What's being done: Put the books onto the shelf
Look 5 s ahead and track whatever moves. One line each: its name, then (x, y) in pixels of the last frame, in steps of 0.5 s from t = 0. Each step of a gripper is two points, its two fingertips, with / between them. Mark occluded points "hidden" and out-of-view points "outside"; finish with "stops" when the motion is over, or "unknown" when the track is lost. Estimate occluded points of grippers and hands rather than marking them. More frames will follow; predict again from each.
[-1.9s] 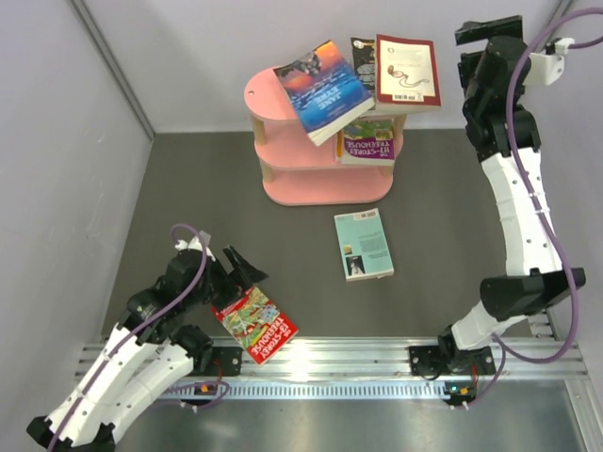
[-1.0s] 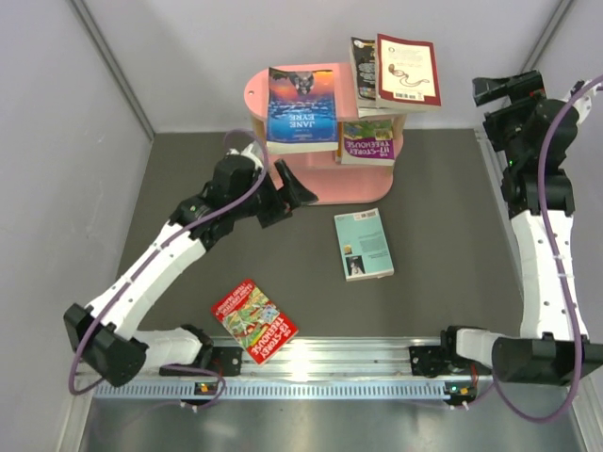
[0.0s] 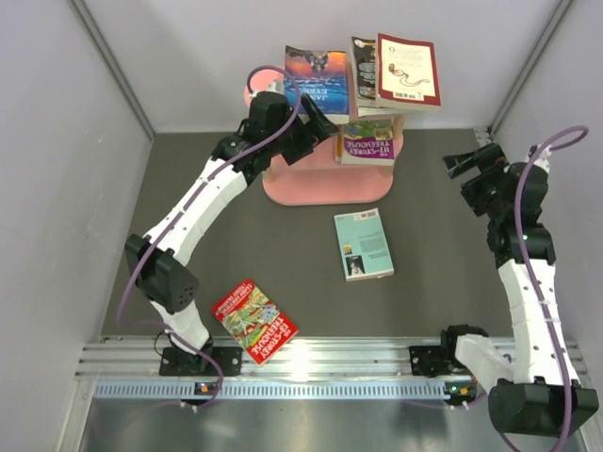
teal paperback book: (364, 245) (364, 245) (364, 245) (362, 242) (360, 236) (359, 228) (356, 231) (347, 193) (325, 100) (315, 58) (309, 67)
robot's left gripper: (311, 148)/(336, 129) (291, 159)/(317, 139) (293, 251)/(319, 235) (336, 251)/(358, 235) (334, 261)/(354, 244) (322, 255)/(338, 237) (342, 246)/(349, 239) (331, 206)/(337, 203) (303, 121)/(308, 119) (310, 73)/(311, 67) (288, 82)/(294, 63)
robot's right gripper: (446, 158)/(463, 184) (385, 234)/(403, 255) (374, 237)/(394, 256) (360, 234)/(378, 249) (365, 250)/(368, 253) (364, 231)/(366, 235) (363, 233)/(363, 238) (362, 221)/(368, 241) (363, 260)/(373, 279) (363, 268)/(374, 286) (362, 266)/(374, 285)

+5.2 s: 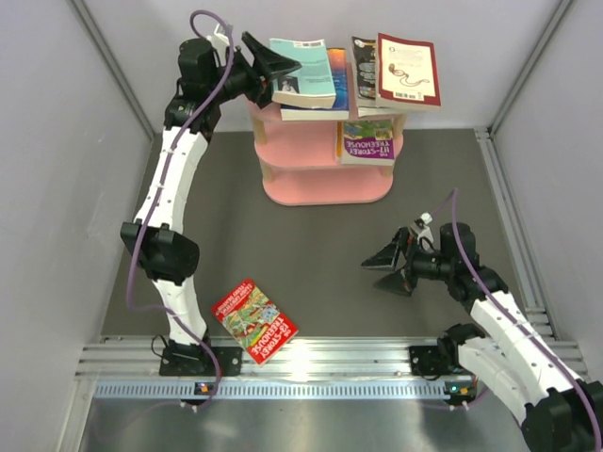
robot's left gripper: (288, 85)/(297, 63) (284, 81)/(298, 62) (242, 77)/(277, 65) (249, 80)/(283, 69) (271, 81)/(303, 71) (282, 84)/(314, 74) (259, 76)/(295, 64) (205, 191)/(236, 170) (219, 306)/(244, 282) (227, 333)/(252, 311) (235, 321)/(245, 311)
robot's right gripper: (362, 264)/(373, 283) (362, 263)/(373, 282) (362, 262)/(373, 282) (364, 262)/(374, 282) (363, 261)/(374, 282) (363, 258)/(374, 279) (363, 261)/(373, 281) (338, 260)/(355, 275) (287, 291)/(311, 294) (257, 312)/(279, 312) (259, 314)/(266, 320)

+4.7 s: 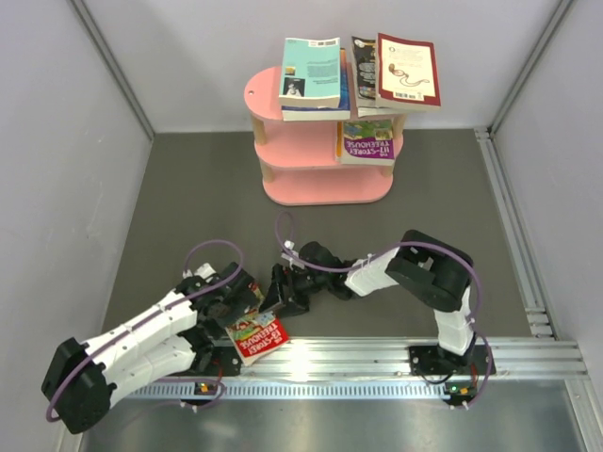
red Treehouse book: (249, 323) (255, 316) (260, 282) (268, 278) (272, 265) (279, 212) (284, 188) (290, 175) (294, 119) (294, 58) (305, 49)
robot's left gripper: (228, 330)/(253, 308) (240, 317)/(250, 307) (247, 273)/(256, 265) (259, 278)/(267, 271) (251, 276)/(271, 259) (255, 237)/(271, 216) (270, 212)/(277, 191) (274, 193)/(276, 189) (296, 123)/(300, 120) (280, 70)/(283, 66) (292, 56)/(295, 52)
robot's right gripper: (259, 313)/(275, 318) (256, 312)/(264, 324) (283, 298)/(290, 312) (271, 292)/(280, 302) (276, 290)/(278, 291) (282, 224)/(283, 226) (288, 197)/(288, 200) (291, 197)/(291, 200) (342, 165)/(331, 180) (372, 202)/(361, 211) (370, 193)/(365, 207)

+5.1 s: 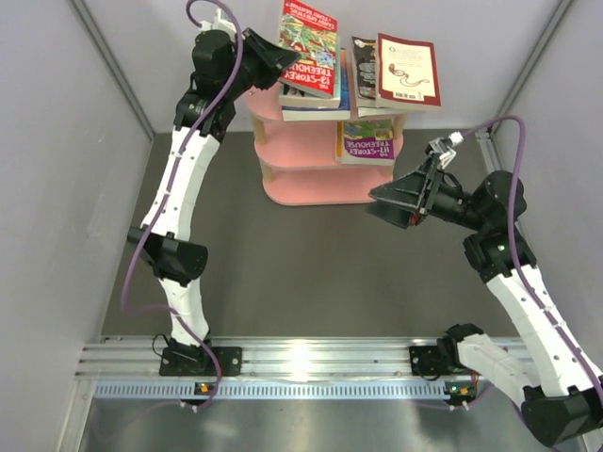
red Treehouse book: (308, 47) (309, 51) (306, 54) (312, 58) (317, 61) stops
robot's left gripper: (292, 58)/(295, 54) (287, 63)/(296, 52) (274, 63)/(298, 47) (276, 49)/(312, 44) (232, 67)/(271, 58) (202, 194)/(238, 186) (192, 235)/(227, 230) (190, 242)/(220, 235) (193, 224)/(221, 219) (199, 220)/(228, 218) (199, 220)/(228, 218)
robot's right gripper: (370, 190)/(366, 205) (374, 190)/(369, 206) (374, 193)/(370, 210) (375, 194)/(371, 211) (374, 192)/(375, 207) (421, 183)/(448, 179) (418, 211)/(446, 208) (412, 221)/(439, 221) (405, 215)/(432, 219) (399, 195)/(432, 202) (417, 231)/(450, 231)

